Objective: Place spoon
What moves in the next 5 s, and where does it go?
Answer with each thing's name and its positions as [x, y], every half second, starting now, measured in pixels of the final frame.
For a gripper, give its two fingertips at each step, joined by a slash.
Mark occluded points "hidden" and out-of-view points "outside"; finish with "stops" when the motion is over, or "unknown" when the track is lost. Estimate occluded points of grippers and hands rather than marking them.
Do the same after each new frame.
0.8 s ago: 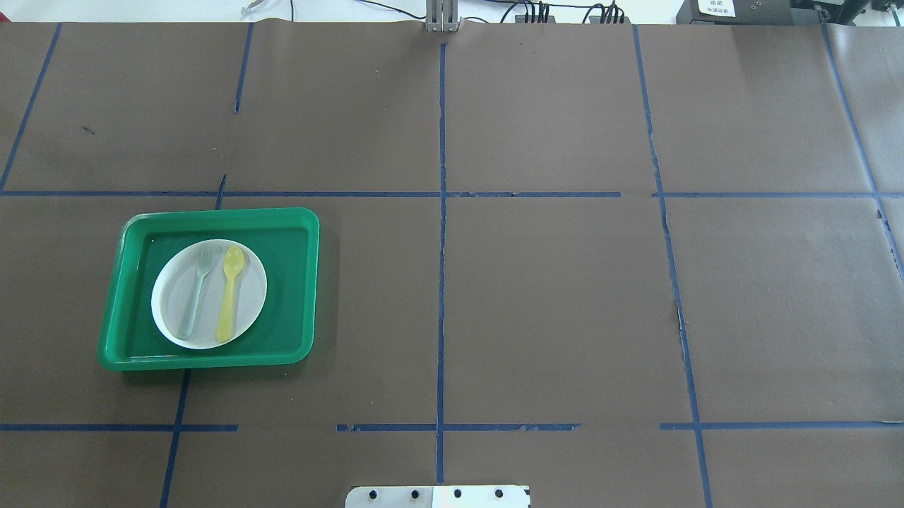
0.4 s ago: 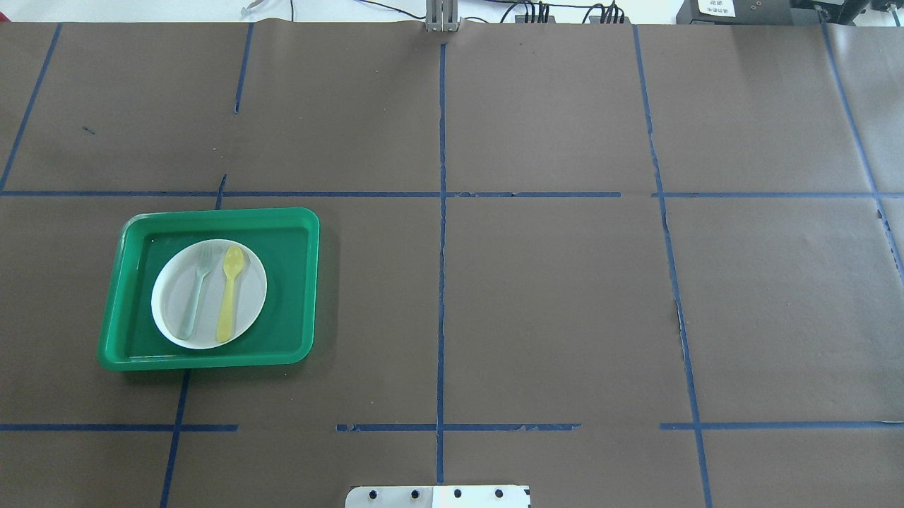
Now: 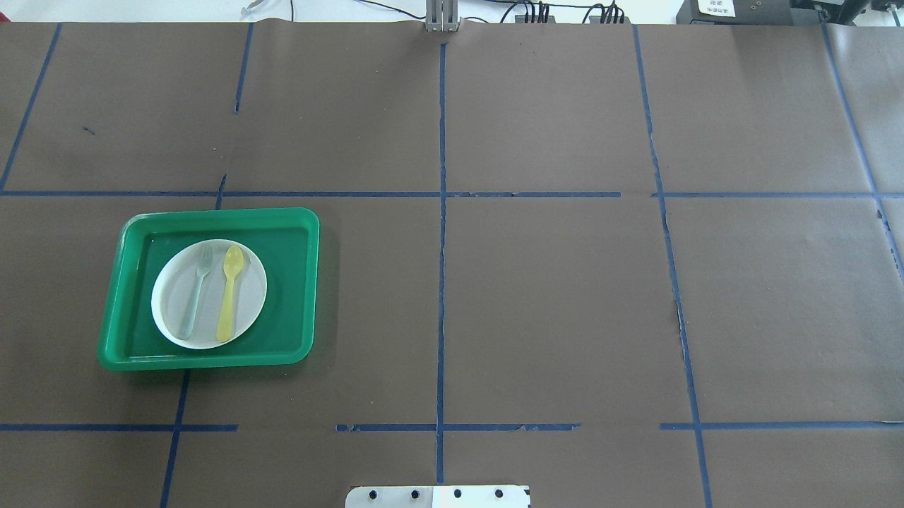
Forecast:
yellow plastic spoon: [230, 291] [230, 291] [230, 291] [230, 291] [230, 291] [233, 290] [231, 289] [225, 280] [236, 265] [272, 274] [285, 283]
robot's left gripper: outside outside [99, 227]/[157, 229] [176, 264]/[227, 264] [197, 290]/[239, 289] [214, 301]/[246, 300] [223, 302]/[235, 301] [216, 290]/[226, 290] [240, 275]/[250, 274] [271, 286]/[282, 285] [262, 291]/[299, 287]

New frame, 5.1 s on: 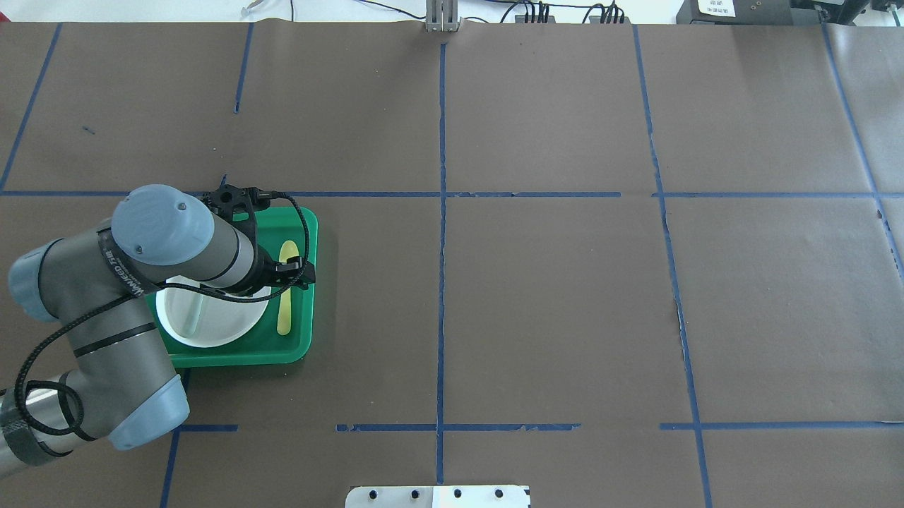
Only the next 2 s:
robot's left gripper: [255, 288]/[300, 282] [143, 220]/[200, 224] outside outside outside

